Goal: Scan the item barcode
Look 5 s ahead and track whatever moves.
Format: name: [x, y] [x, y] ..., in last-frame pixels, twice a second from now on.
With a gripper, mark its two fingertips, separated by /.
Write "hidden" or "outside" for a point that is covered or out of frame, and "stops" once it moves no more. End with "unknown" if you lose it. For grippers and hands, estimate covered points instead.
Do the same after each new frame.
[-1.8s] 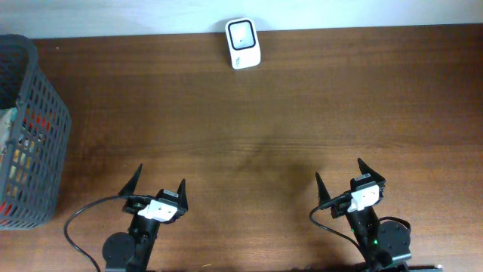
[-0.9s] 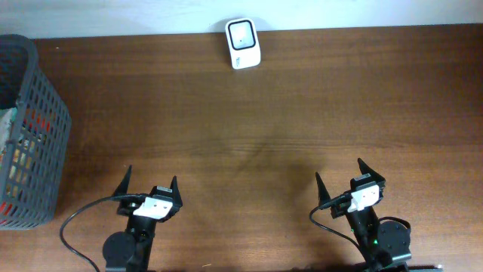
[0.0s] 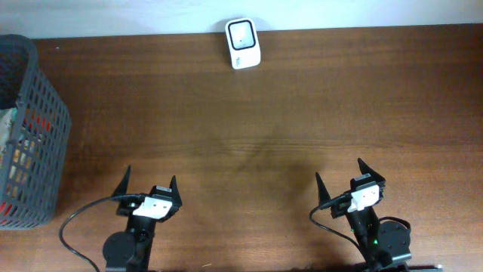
white tube with gold cap: [4, 130] [4, 130] [4, 130] [4, 130] [4, 130] [4, 130] hidden hidden hidden [241, 132] [243, 131]
robot's left gripper: [129, 167]/[170, 177] [133, 167]/[174, 177] [128, 142]/[173, 159] [147, 91]/[184, 109] outside outside/[8, 135] outside [19, 40]/[25, 39] [224, 113]/[228, 113] [218, 115]/[240, 116] outside

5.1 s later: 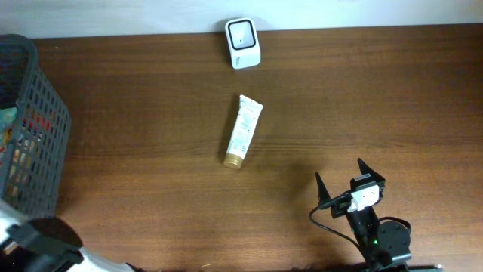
yellow snack bag: [11, 150] [11, 150] hidden hidden [114, 89] [190, 156] stops
spaghetti pack with orange ends: [21, 162] [21, 162] [21, 162] [21, 162] hidden [21, 162] [21, 162] [21, 162] [17, 159] [7, 152] [27, 100]
robot's left gripper: outside outside/[32, 156] [5, 157]/[5, 157] outside [141, 95]/[141, 95] [174, 129]/[206, 138] outside/[33, 41] outside/[17, 155] [6, 166]/[33, 162] [10, 151]/[11, 151] outside

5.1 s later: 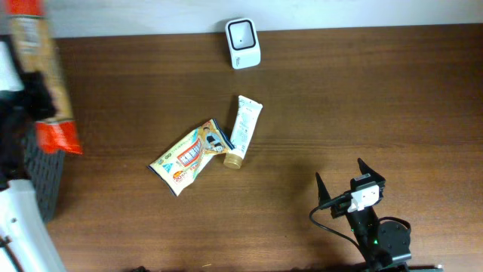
spaghetti pack with orange ends: [42, 72] [104, 106] [166, 141] [179, 148] stops
robot's left gripper: [35, 74]/[36, 74] [168, 137]/[169, 137] [172, 109]/[201, 109] outside/[3, 29] outside/[3, 113] outside/[28, 119] outside/[32, 111] outside/[3, 101] outside/[25, 120] outside/[19, 123] outside

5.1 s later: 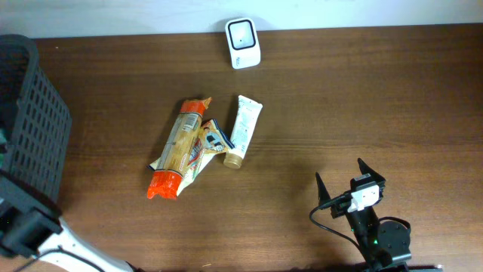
grey plastic mesh basket: [30, 132] [30, 132] [30, 132] [30, 132] [30, 132] [30, 132] [30, 132] [30, 132] [37, 128] [52, 118] [55, 118]
teal wipes packet: [1, 134] [167, 114] [198, 123] [243, 138] [264, 147] stops
small green tissue pack: [1, 159] [1, 159] [1, 159] [1, 159] [1, 159] hidden hidden hidden hidden [104, 87] [172, 105]
robot's left gripper: outside [91, 53]/[91, 53] [206, 127]/[206, 127] [255, 129]/[258, 131] [133, 47]/[171, 54] outside outside/[12, 148] [1, 161]/[1, 161] outside [77, 68]/[78, 68] [148, 67]/[149, 67]

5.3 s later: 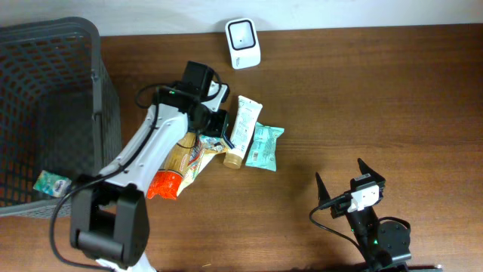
grey plastic mesh basket: [57, 118] [57, 118] [41, 125] [35, 126] stops
small green tissue pack: [52, 184] [52, 184] [9, 188] [1, 189] [1, 189] hidden hidden hidden [79, 62] [177, 104] [216, 121]
robot's left gripper: [218, 127]/[219, 127] [154, 98]/[194, 104] [65, 108]/[111, 109] [43, 61]/[96, 62] outside outside/[8, 167] outside/[0, 190] outside [127, 83]/[132, 82] [195, 135]/[209, 136] [100, 107]/[140, 100]

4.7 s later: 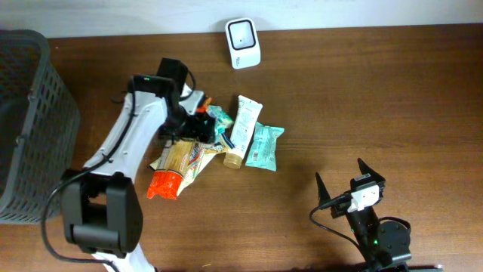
teal wipes packet: [264, 147] [264, 147] [264, 147] [264, 147] [264, 147] [264, 147] [264, 147] [273, 141] [295, 128] [291, 141] [291, 143]
robot's left gripper: [182, 138]/[214, 140] [67, 112]/[110, 104] stops
robot's right gripper: [319, 173]/[358, 160] [319, 173]/[358, 160] [319, 173]/[358, 160] [319, 173]/[358, 160] [312, 167]/[349, 149] [292, 103]/[325, 88] [267, 130]/[281, 116] [262, 136]/[273, 126] [296, 127]/[296, 127] [301, 137]/[317, 143] [295, 133]/[305, 137]

